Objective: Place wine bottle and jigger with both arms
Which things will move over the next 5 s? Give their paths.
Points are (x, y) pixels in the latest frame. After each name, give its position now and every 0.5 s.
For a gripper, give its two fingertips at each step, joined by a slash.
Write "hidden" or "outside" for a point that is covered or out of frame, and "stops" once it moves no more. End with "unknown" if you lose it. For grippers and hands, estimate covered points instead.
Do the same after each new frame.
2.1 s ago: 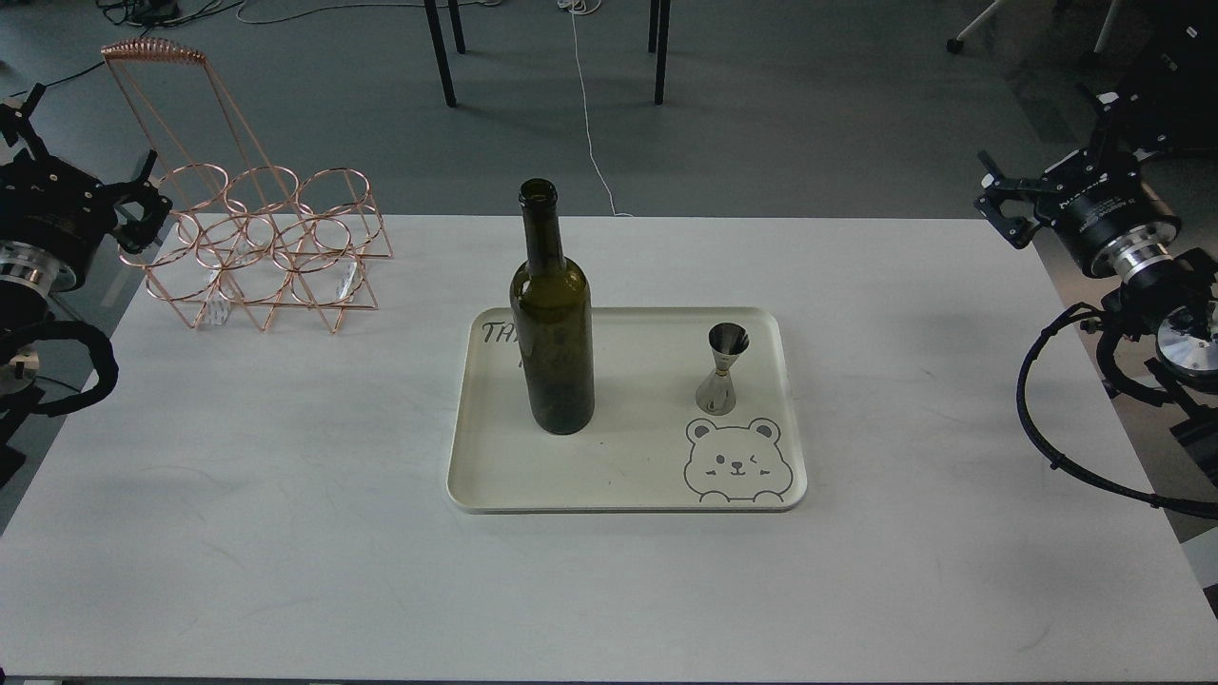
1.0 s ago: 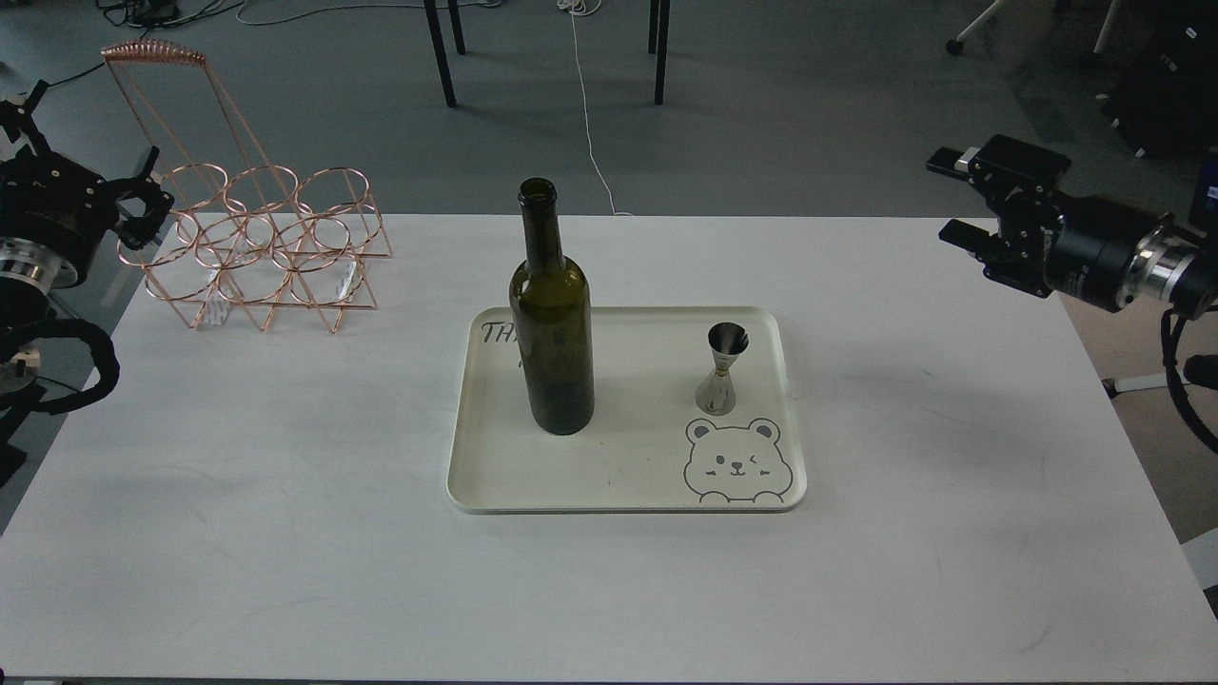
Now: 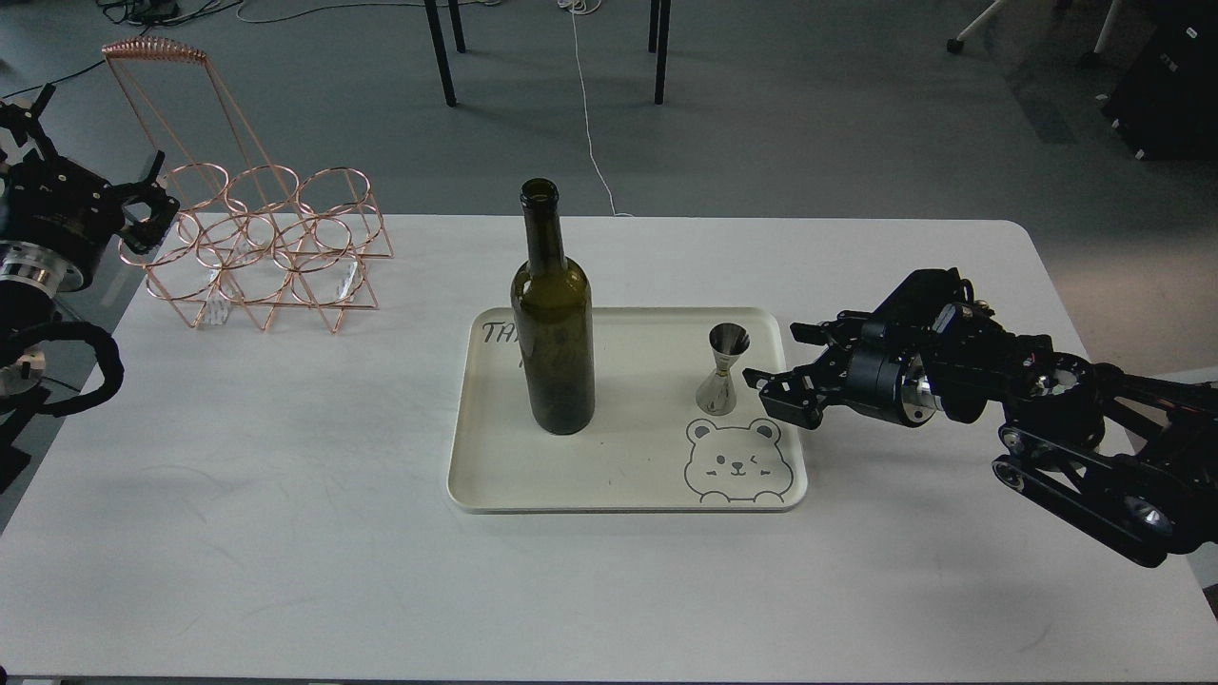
steel jigger: (721, 369) (717, 368) (716, 367) (717, 356) (775, 348) (885, 341) (973, 341) (963, 374) (951, 384) stops
robot's left gripper: (59, 98)/(160, 155) (53, 96)/(155, 153) (56, 93)/(158, 150) (53, 93)/(155, 150) (48, 90)/(151, 148) (37, 86)/(140, 147) (34, 71)/(139, 134) (32, 65)/(138, 129) (29, 64)/(135, 128) (29, 63)/(135, 127) (37, 32)/(128, 122)
robot's right gripper: (751, 381)/(792, 343) (724, 379)/(756, 350) (705, 371)/(724, 352) (712, 357)/(712, 356) (707, 343)/(708, 342) (862, 256)/(863, 255) (964, 339)/(965, 339) (949, 371)/(956, 369) (934, 375)/(960, 369) (920, 395)/(981, 379) (1031, 302)/(1099, 307)

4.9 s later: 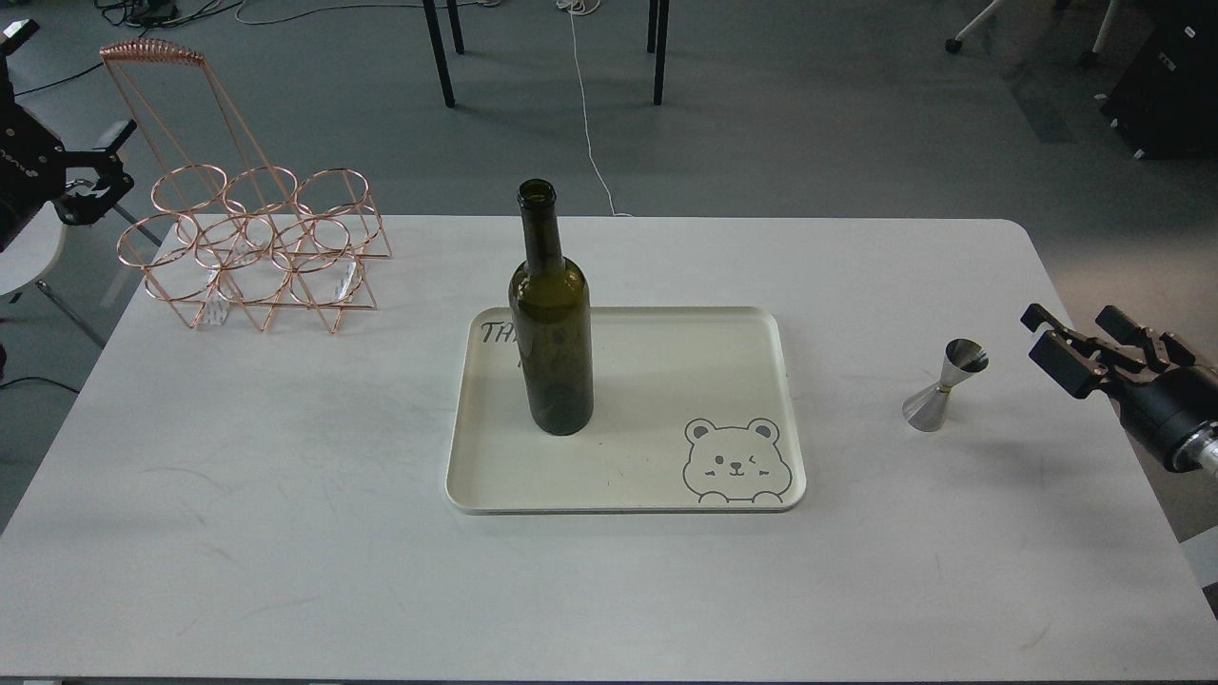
dark green wine bottle: (552, 325) (552, 325) (552, 325) (552, 325) (552, 325) (552, 325) (550, 321) (538, 295) (396, 221) (271, 124) (251, 115)
robot's left gripper: (34, 39)/(128, 124) (167, 60)/(198, 156) (448, 306)/(398, 288) (517, 284)/(459, 236) (555, 260)/(496, 215) (577, 260)/(541, 231) (585, 244)/(563, 228) (565, 217)/(553, 208) (413, 120)/(400, 111) outside outside
robot's right gripper: (1018, 337)/(1088, 335) (1136, 89)/(1169, 143) outside/(1140, 75) outside/(1126, 70) outside/(1126, 69) stops

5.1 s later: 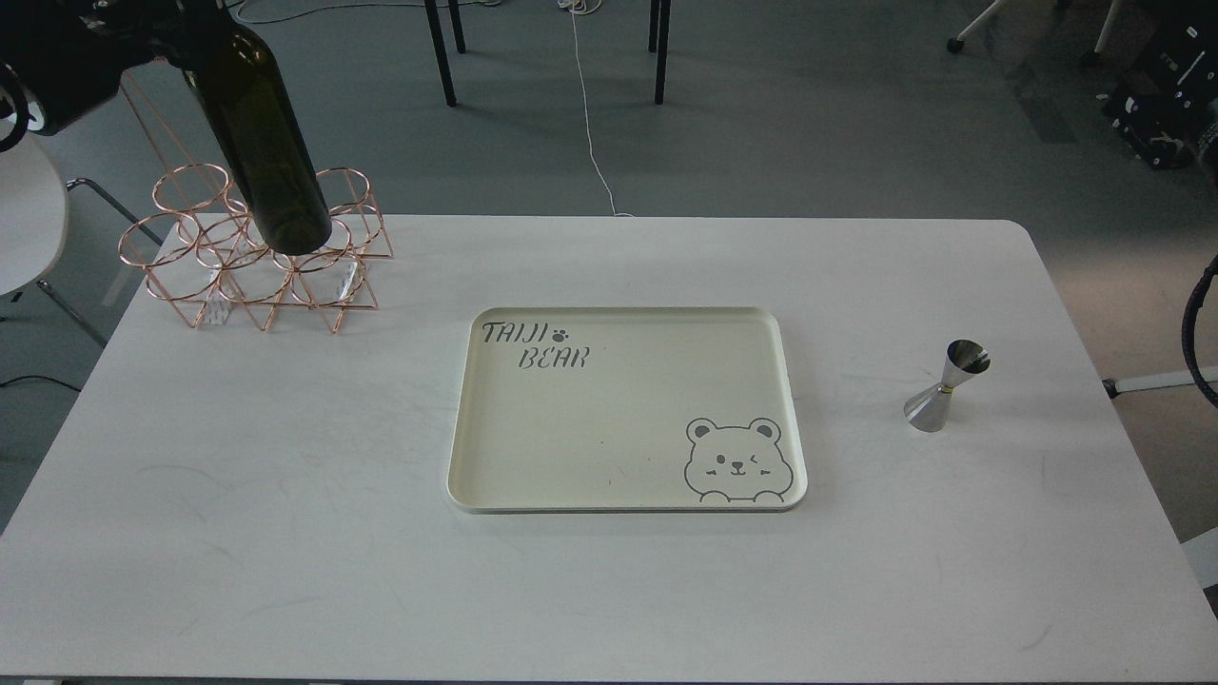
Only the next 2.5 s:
dark green wine bottle: (251, 116) (263, 136) (272, 156) (284, 184) (289, 202) (291, 213)
robot's left gripper: outside outside (254, 33)/(236, 29) (288, 92)/(258, 85) (303, 111)/(226, 98) outside

